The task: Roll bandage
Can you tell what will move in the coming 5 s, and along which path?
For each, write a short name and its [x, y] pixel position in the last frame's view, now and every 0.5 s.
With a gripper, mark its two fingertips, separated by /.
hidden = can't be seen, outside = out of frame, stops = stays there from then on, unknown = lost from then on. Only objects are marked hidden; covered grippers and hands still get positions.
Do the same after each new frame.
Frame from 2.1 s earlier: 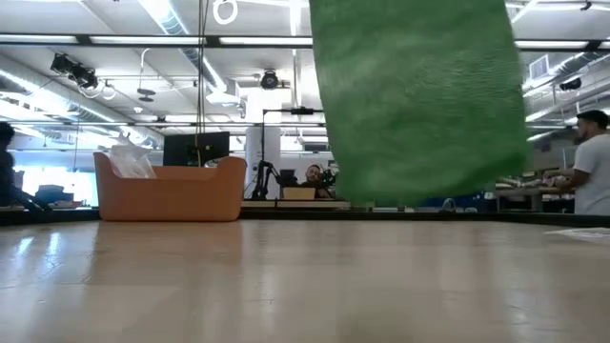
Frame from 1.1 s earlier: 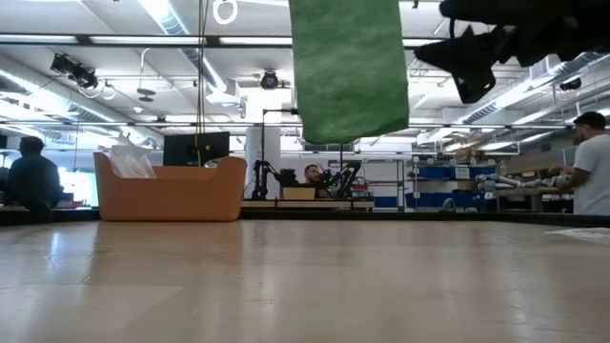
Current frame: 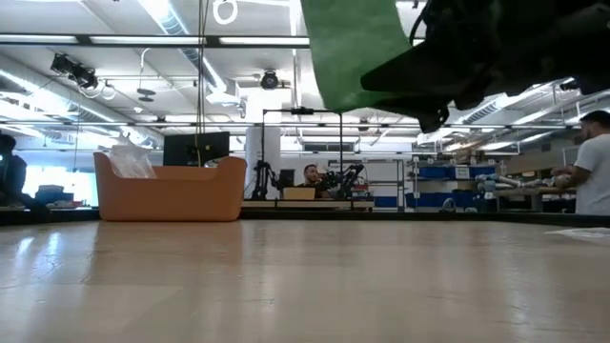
green bandage roll: [356, 50] [378, 20] [348, 4] [297, 11] [317, 16] hidden hidden hidden [329, 10] hidden hidden
robot's left gripper: outside outside outside [254, 23]/[254, 23] [285, 6]/[285, 6] outside outside outside outside outside outside
robot's right gripper: [365, 81]/[360, 97] [409, 49]/[409, 49] outside outside outside outside outside outside outside outside/[352, 6] outside

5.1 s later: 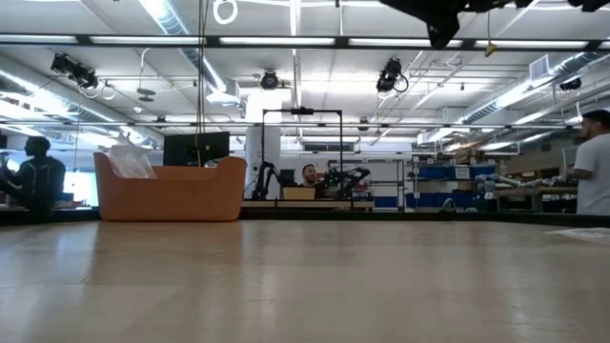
green bandage roll: hidden hidden hidden [352, 3] [339, 2] [332, 1] [343, 3] hidden hidden [429, 8] [423, 10]

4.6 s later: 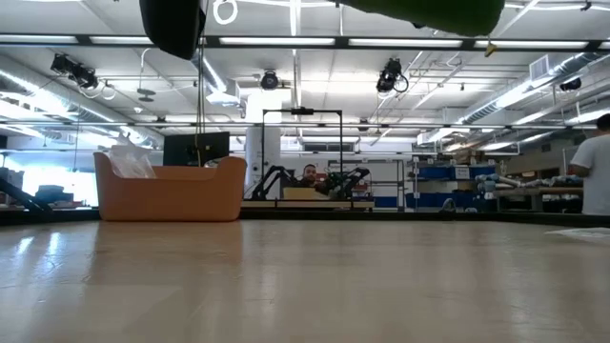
green bandage roll: [429, 8] [421, 10] [418, 10] [416, 11] [413, 11] [412, 11] hidden hidden hidden hidden hidden
robot's left gripper: outside outside outside outside outside outside [331, 3]/[331, 3] outside outside outside outside

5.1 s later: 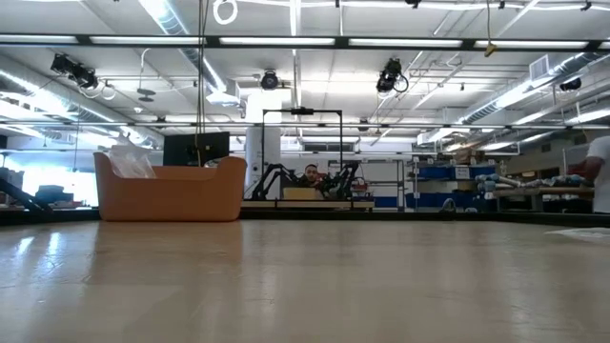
green bandage roll: hidden hidden hidden hidden hidden hidden hidden hidden hidden [417, 5] [381, 43]
robot's right gripper: outside outside outside outside outside outside outside outside outside outside/[396, 3] outside/[387, 11]

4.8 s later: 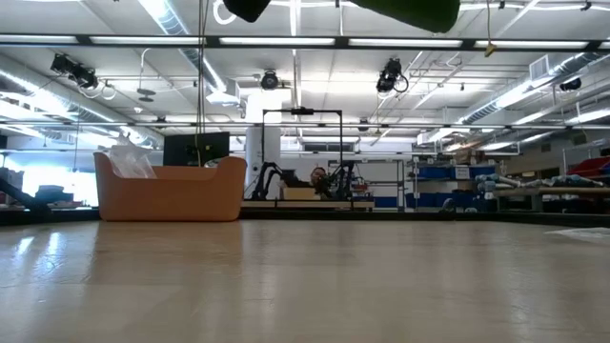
green bandage roll: [403, 6] [347, 99] [279, 133] [234, 182] [258, 170] [275, 193] [291, 217] [295, 222] [298, 222] [314, 221] [323, 220]
robot's left gripper: outside [335, 71]/[335, 71] [270, 99]/[270, 100] [230, 153]/[229, 153] [257, 129]/[243, 133] [252, 129]/[234, 135] [268, 95]/[258, 100] [283, 155]/[282, 156] [276, 210]/[276, 210] [321, 207]/[321, 207] [353, 196]/[353, 196]
robot's right gripper: outside outside/[408, 3] [422, 55]/[406, 62] [411, 69]/[397, 76] [414, 68]/[398, 76] [419, 67]/[400, 77] [430, 37]/[407, 55] [366, 146]/[365, 149] [355, 123]/[354, 127] [371, 89]/[369, 94] [499, 44]/[485, 56]

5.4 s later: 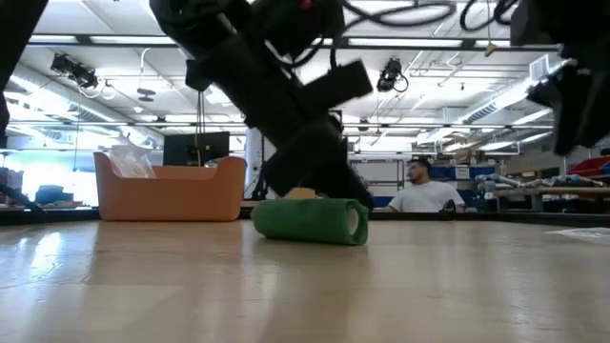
clear plastic bag: [589, 234] [589, 234] [584, 228] [586, 230] [588, 232] [588, 232] [588, 232] [548, 175] [458, 74] hidden hidden
robot's left gripper: [372, 207]/[372, 207] [388, 125]/[389, 125] [377, 100]/[378, 99] outside [305, 24]/[304, 20] [300, 15]/[299, 11] [298, 9]/[297, 4] [299, 11]/[297, 6] outside outside outside
robot's right gripper: [583, 144]/[558, 152] outside [596, 224]/[596, 223] [544, 81]/[544, 82] [586, 182]/[581, 171] outside outside [523, 163]/[523, 163] outside outside outside

